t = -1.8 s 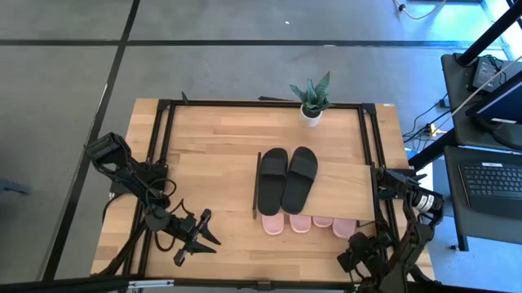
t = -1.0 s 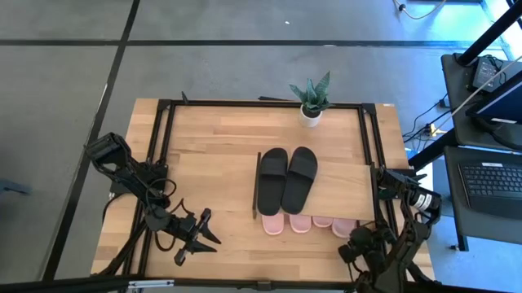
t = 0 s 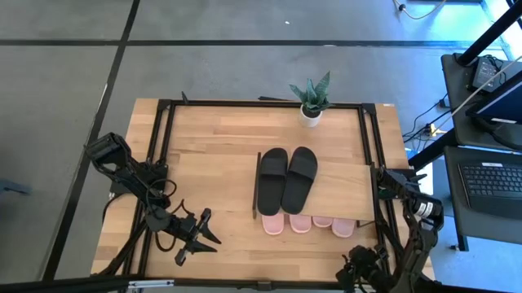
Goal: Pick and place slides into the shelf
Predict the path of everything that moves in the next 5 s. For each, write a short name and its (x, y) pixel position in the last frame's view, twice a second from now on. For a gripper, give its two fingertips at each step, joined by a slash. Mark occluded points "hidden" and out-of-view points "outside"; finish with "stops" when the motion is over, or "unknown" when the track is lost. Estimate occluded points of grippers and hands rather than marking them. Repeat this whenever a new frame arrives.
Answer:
robot's left gripper: (221, 244)/(217, 251) (221, 244)/(217, 251) (221, 245)/(217, 251) (221, 244)/(218, 250) (221, 244)/(218, 250) (221, 244)/(218, 250) (225, 250)/(221, 257) (248, 223)/(246, 230) (261, 199)/(258, 206) (253, 175)/(251, 183) (227, 163)/(224, 170)
robot's right gripper: (344, 255)/(353, 248) (338, 251)/(347, 244) (335, 245)/(344, 239) (338, 236)/(347, 230) (337, 240)/(346, 234) (335, 275)/(340, 262) (336, 247)/(339, 231) (325, 213)/(329, 197) (275, 179)/(278, 164) (255, 149)/(257, 135) (302, 141)/(305, 128)

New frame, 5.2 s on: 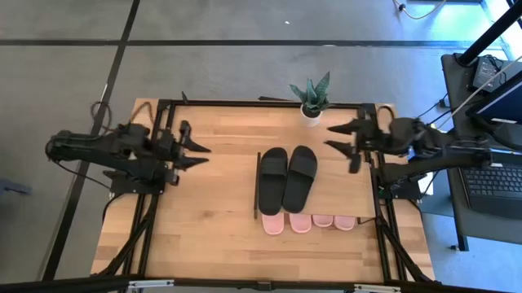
robot's left gripper: (212, 153)/(211, 160) (184, 142)/(183, 149) (190, 149)/(189, 155) (202, 158)/(201, 165) (205, 160)/(204, 167) (205, 161)/(204, 167) (204, 155)/(204, 160) (203, 142)/(204, 147) (193, 120)/(197, 125) (187, 113)/(191, 117) (187, 113)/(191, 117)
robot's right gripper: (323, 141)/(325, 129) (362, 139)/(364, 128) (358, 145)/(359, 134) (343, 151)/(345, 141) (334, 156)/(335, 147) (330, 157)/(331, 148) (331, 152)/(334, 143) (337, 134)/(342, 126) (354, 114)/(364, 110) stops

